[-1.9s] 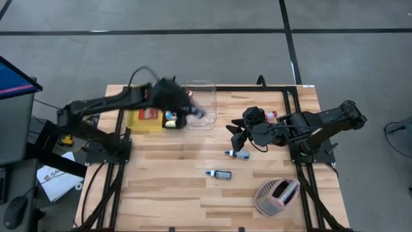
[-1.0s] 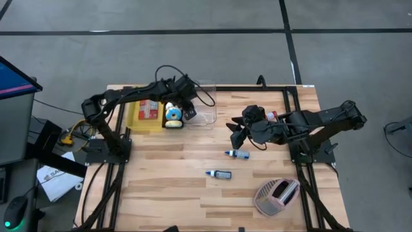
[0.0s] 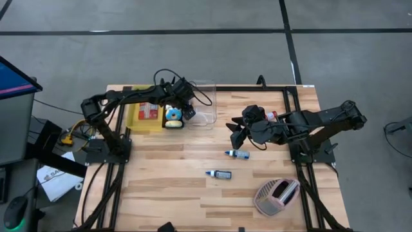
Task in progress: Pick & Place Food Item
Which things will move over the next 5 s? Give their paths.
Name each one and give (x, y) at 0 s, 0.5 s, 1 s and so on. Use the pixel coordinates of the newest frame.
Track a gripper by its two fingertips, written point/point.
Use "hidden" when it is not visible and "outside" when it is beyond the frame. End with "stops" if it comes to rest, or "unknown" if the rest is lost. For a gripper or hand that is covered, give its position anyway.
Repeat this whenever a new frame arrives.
robot's left gripper: (188, 102)/(192, 108) (187, 89)/(191, 97) (178, 129)/(176, 137) (179, 156)/(177, 165) (181, 156)/(179, 164) (173, 148)/(171, 157) (170, 147)/(168, 156) (170, 147)/(168, 156) (170, 146)/(168, 155) (170, 143)/(169, 152) (170, 143)/(170, 149)
robot's right gripper: (227, 124)/(231, 120) (228, 125)/(233, 121) (236, 144)/(240, 138) (226, 167)/(230, 162) (215, 177)/(218, 172) (209, 178)/(211, 172) (210, 181)/(212, 174) (212, 175)/(213, 170) (209, 166)/(209, 165) (201, 120)/(202, 119) (195, 86)/(196, 85)

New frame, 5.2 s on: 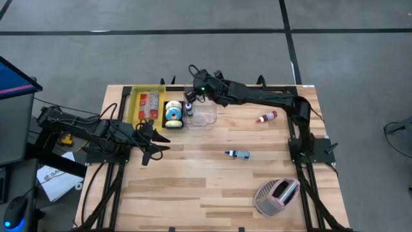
robot's left gripper: (170, 142)/(170, 148) (170, 139)/(171, 145) (170, 133)/(171, 139) (170, 132)/(171, 137) (170, 131)/(171, 136) (170, 131)/(171, 136) (170, 131)/(171, 136) (171, 132)/(172, 137) (172, 130)/(173, 136) (174, 128)/(175, 133) (174, 124)/(174, 130)
robot's right gripper: (195, 81)/(196, 81) (198, 80)/(199, 80) (203, 85)/(204, 84) (206, 87)/(207, 87) (210, 90)/(211, 89) (206, 92)/(210, 91) (206, 89)/(211, 86) (219, 93)/(224, 90) (251, 127)/(252, 122) (257, 126)/(256, 121) (259, 120)/(259, 115)

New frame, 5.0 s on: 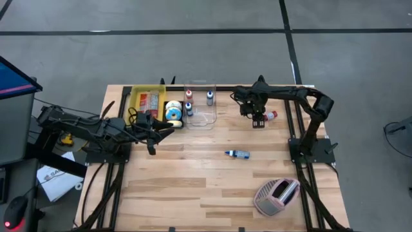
robot's right gripper: (259, 120)/(259, 115) (259, 123)/(259, 119) (259, 118)/(259, 114) (255, 114)/(255, 114) (257, 111)/(258, 108) (261, 113)/(265, 105) (264, 116)/(267, 109) (261, 115)/(264, 109) (261, 118)/(263, 113) (256, 114)/(258, 109) (256, 115)/(259, 110)

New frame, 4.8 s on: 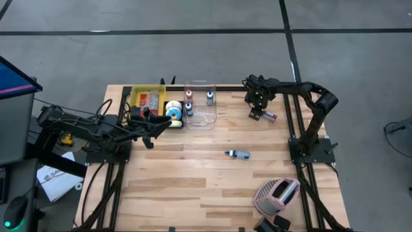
red food coloring bottle: (268, 115) (268, 115) (249, 104) (228, 93) (214, 96) (209, 107) (211, 106) (212, 105) (208, 106) stops
robot's left gripper: (171, 118)/(172, 122) (171, 118)/(172, 122) (171, 117)/(172, 122) (171, 119)/(171, 124) (170, 123)/(170, 129) (169, 125)/(169, 131) stops
robot's right gripper: (255, 114)/(258, 108) (257, 115)/(260, 111) (255, 113)/(257, 110) (221, 85)/(224, 83) (207, 96)/(209, 94) (206, 102)/(209, 101) (209, 102)/(213, 100) (211, 100)/(214, 98) (211, 101)/(215, 99) (210, 101)/(213, 99) (211, 104)/(215, 102)

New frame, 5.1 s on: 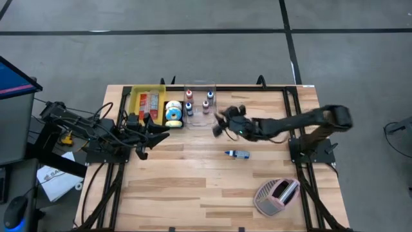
robot's left gripper: (170, 129)/(169, 134) (171, 134)/(170, 140) (171, 138)/(170, 144) stops
robot's right gripper: (215, 112)/(218, 109) (235, 151)/(237, 147) (230, 156)/(231, 152) (231, 161)/(231, 154) (231, 156)/(232, 150) (227, 151)/(228, 145) (228, 150)/(230, 142) (236, 155)/(237, 148) (236, 153)/(237, 146) (235, 152)/(236, 146) (231, 151)/(232, 148)

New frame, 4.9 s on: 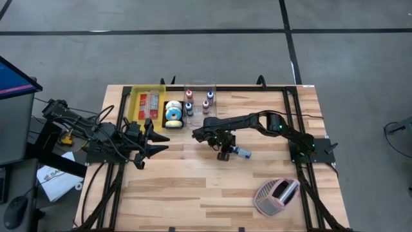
blue food coloring bottle: (240, 151) (217, 147) hidden (210, 110) (209, 109) (210, 106) (212, 103) stops
robot's left gripper: (170, 140)/(168, 147) (170, 140)/(168, 147) (170, 140)/(168, 147) (170, 136)/(169, 142) (169, 134)/(169, 139) (169, 133)/(169, 139) stops
robot's right gripper: (235, 151)/(235, 148) (204, 136)/(205, 132) (204, 115)/(207, 113) (209, 106)/(213, 104) (209, 105)/(213, 103) (210, 105)/(213, 103) (211, 101)/(214, 100) (212, 105)/(215, 103) (213, 102)/(216, 101) stops

